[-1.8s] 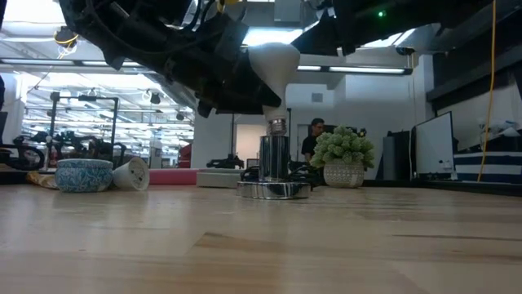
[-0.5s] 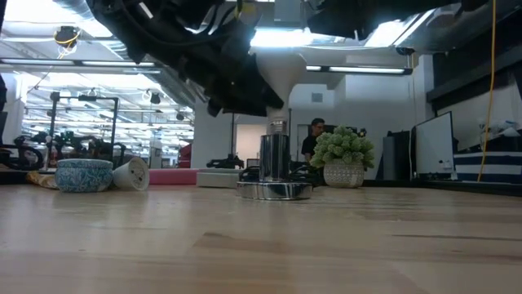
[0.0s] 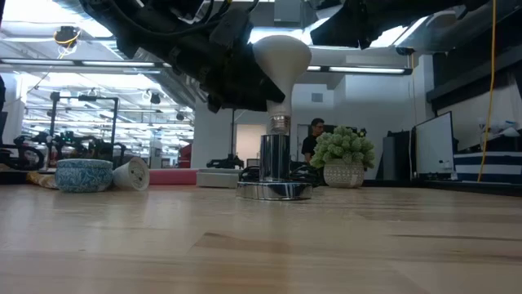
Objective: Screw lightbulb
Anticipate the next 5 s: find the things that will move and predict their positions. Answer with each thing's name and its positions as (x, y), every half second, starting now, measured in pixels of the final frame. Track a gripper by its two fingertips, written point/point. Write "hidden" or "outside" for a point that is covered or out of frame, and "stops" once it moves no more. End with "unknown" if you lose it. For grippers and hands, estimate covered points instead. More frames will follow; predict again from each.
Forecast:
white light bulb: (281, 78) (280, 95) (282, 95) (280, 94) (275, 92) (272, 91) (270, 90) stops
chrome lamp base with black cord: (275, 173) (275, 173) (276, 173) (274, 173) (266, 173) stops
robot's left gripper: (275, 108)/(281, 100) (272, 126)/(278, 120) (271, 130)/(278, 125) (270, 132)/(277, 126) (264, 124)/(270, 118) (263, 125)/(269, 119) (263, 127)/(269, 121) (260, 129)/(267, 124) (252, 139)/(259, 134) (249, 138)/(255, 133) (236, 117)/(242, 108)
robot's right gripper: (311, 36)/(314, 42) (311, 31)/(312, 39) (300, 65)/(301, 73) (293, 64)/(294, 73) (295, 68)/(296, 77) (290, 61)/(291, 71) (281, 62)/(282, 73) stops

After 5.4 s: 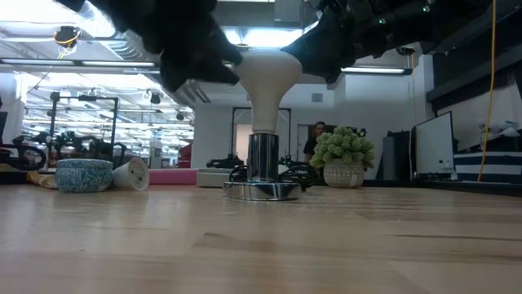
robot's left gripper: (237, 81)/(241, 64) (250, 64)/(255, 46) (247, 70)/(252, 54) (243, 76)/(251, 63) (237, 89)/(246, 77) (236, 91)/(245, 79) (236, 88)/(244, 75) (231, 81)/(238, 65) (233, 78)/(240, 61) (241, 47)/(243, 32) (248, 42)/(248, 42)
robot's right gripper: (282, 62)/(282, 73) (282, 62)/(282, 73) (282, 62)/(282, 73) (283, 59)/(282, 73) (283, 57)/(283, 72) (286, 56)/(285, 71) (289, 57)/(289, 70) (294, 33)/(294, 46) (317, 14)/(321, 26) (322, 32)/(322, 35) (302, 64)/(302, 64)

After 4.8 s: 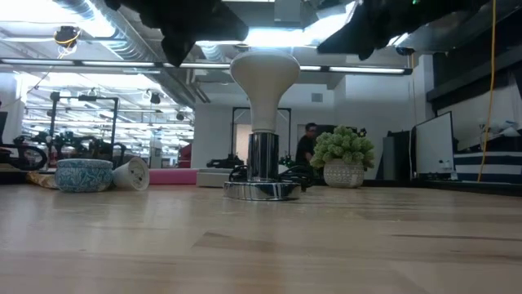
robot's left gripper: (245, 36)/(245, 35) (253, 50)/(253, 50) (249, 59)/(249, 59) (247, 60)/(247, 60) (240, 50)/(240, 50) (240, 53)/(240, 53) (240, 56)/(240, 56) (236, 64)/(236, 64) (235, 65)/(235, 65) (233, 69)/(233, 69) (234, 73)/(234, 73)
robot's right gripper: (318, 52)/(318, 52) (300, 77)/(300, 77) (299, 79)/(299, 79) (299, 77)/(299, 77) (298, 76)/(298, 76) (298, 72)/(298, 73) (299, 70)/(299, 71) (300, 69)/(300, 69) (304, 67)/(304, 67) (306, 64)/(305, 64) (307, 63)/(306, 63)

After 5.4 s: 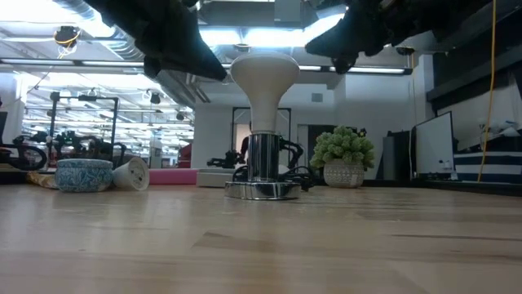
robot's left gripper: (224, 76)/(224, 76) (237, 61)/(237, 61) (239, 64)/(239, 64) (243, 58)/(243, 58) (242, 60)/(242, 60) (237, 66)/(237, 66) (235, 67)/(235, 67) (235, 67)/(235, 67) (234, 67)/(234, 67) (227, 50)/(227, 50) (245, 29)/(245, 29)
robot's right gripper: (309, 49)/(308, 50) (297, 54)/(297, 55) (292, 77)/(292, 78) (292, 75)/(292, 75) (298, 84)/(298, 85) (301, 82)/(301, 82) (305, 74)/(304, 75) (308, 72)/(307, 72) (310, 97)/(310, 97) (319, 86)/(319, 86) (312, 60)/(312, 60)

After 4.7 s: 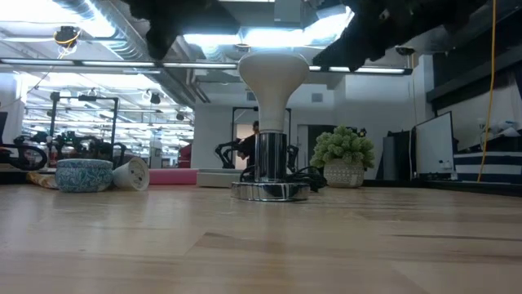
white light bulb: (273, 91) (273, 91) (273, 91) (273, 91) (273, 91) (272, 90) (270, 90) (266, 87) (263, 89) stops
chrome lamp base with black cord: (271, 174) (271, 174) (271, 174) (271, 174) (271, 174) (269, 174) (268, 174) (258, 170) stops
robot's left gripper: (238, 30)/(238, 30) (251, 33)/(251, 33) (261, 50)/(261, 50) (258, 56)/(258, 56) (258, 57)/(258, 57) (258, 56)/(258, 56) (257, 57)/(257, 57) (248, 56)/(248, 56) (237, 71)/(237, 71) (236, 71)/(237, 71) (230, 59)/(230, 59)
robot's right gripper: (314, 63)/(314, 63) (311, 60)/(311, 60) (309, 69)/(309, 69) (306, 73)/(306, 73) (307, 71)/(307, 71) (300, 68)/(300, 68) (299, 81)/(299, 82) (301, 78)/(301, 78) (304, 69)/(303, 69) (306, 66)/(306, 66) (314, 50)/(313, 51)

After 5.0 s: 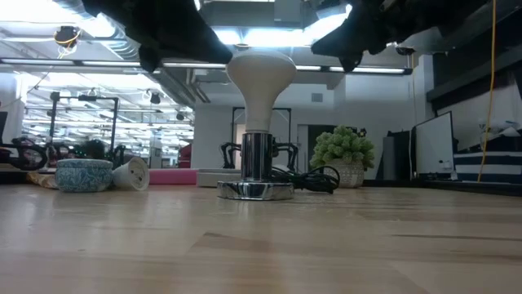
robot's left gripper: (230, 59)/(230, 59) (237, 47)/(237, 47) (236, 51)/(236, 51) (232, 61)/(232, 61) (228, 54)/(228, 54) (228, 52)/(228, 52) (233, 59)/(233, 59) (230, 62)/(230, 62) (230, 65)/(230, 65) (230, 68)/(230, 68) (226, 74)/(226, 74)
robot's right gripper: (314, 50)/(313, 51) (299, 60)/(299, 61) (295, 68)/(295, 68) (297, 62)/(297, 63) (296, 60)/(296, 61) (287, 72)/(287, 72) (288, 72)/(288, 72) (289, 72)/(289, 73) (291, 69)/(291, 70) (293, 68)/(293, 69) (291, 59)/(291, 59)

